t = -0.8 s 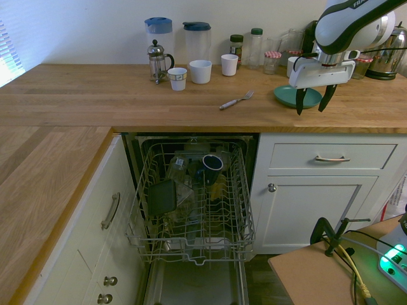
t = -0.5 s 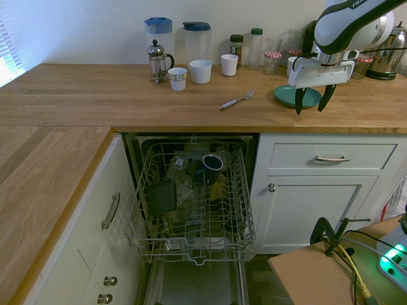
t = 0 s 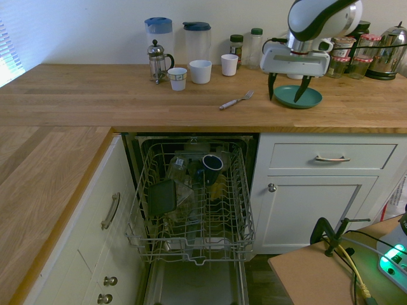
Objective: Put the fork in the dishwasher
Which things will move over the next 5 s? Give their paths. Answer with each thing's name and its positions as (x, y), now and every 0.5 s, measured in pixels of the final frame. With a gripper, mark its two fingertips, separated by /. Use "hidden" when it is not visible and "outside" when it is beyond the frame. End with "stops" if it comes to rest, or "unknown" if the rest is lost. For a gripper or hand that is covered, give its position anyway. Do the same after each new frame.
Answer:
fork with white handle: (237, 100) (237, 100) (237, 100) (237, 100) (237, 100) (237, 100) (237, 100) (237, 97) (239, 90) (241, 84) (235, 93)
robot gripper: (271, 100)/(295, 102) (241, 84)/(263, 90) (235, 87)/(255, 93) (231, 91)/(249, 97) (228, 95)/(244, 102) (229, 99)/(244, 105) (230, 100)/(242, 105) (232, 98)/(241, 101) (235, 91)/(241, 94) (238, 85)/(242, 87) (232, 94)/(235, 96)

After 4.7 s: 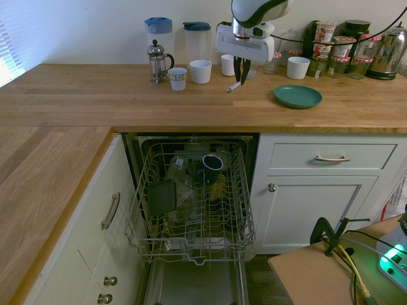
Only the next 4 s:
fork with white handle: (242, 81) (231, 98) (221, 115) (212, 136) (212, 174) (215, 192) (216, 204) (217, 209) (216, 211)
robot gripper: (238, 83)/(242, 85) (228, 100)/(232, 101) (218, 118)/(223, 118) (211, 139)/(215, 139) (211, 175)/(215, 175) (212, 193)/(217, 193) (214, 204)/(219, 204) (214, 209)/(219, 209) (213, 211)/(220, 211)

